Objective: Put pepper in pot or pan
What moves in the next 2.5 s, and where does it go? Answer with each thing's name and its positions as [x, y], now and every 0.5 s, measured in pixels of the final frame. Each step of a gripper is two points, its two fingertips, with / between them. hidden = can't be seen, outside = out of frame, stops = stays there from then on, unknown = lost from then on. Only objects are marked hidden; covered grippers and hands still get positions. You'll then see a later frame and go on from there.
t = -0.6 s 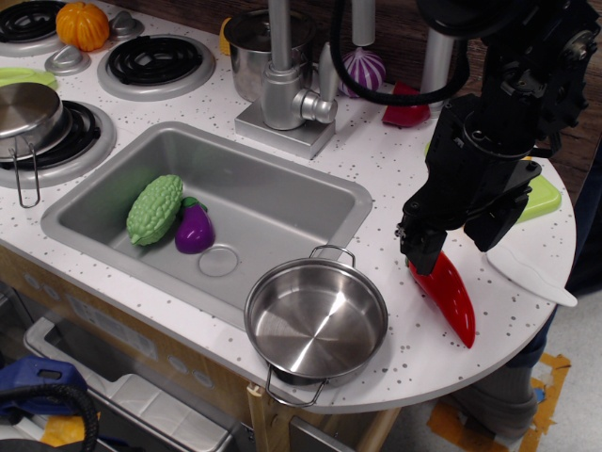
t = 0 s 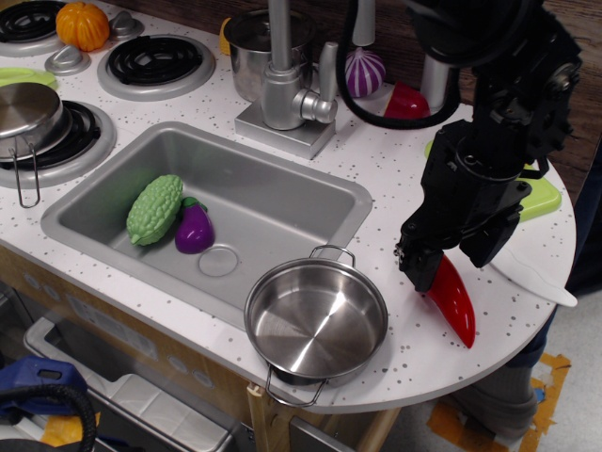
red chili pepper: [446, 294] [447, 294] [454, 295] [445, 235] [360, 265] [332, 315]
black robot gripper: [422, 287]/[478, 264] [421, 297]/[474, 272] [422, 298]/[467, 275] [404, 238]/[456, 218] [322, 267]/[378, 251] [319, 276]/[384, 257]

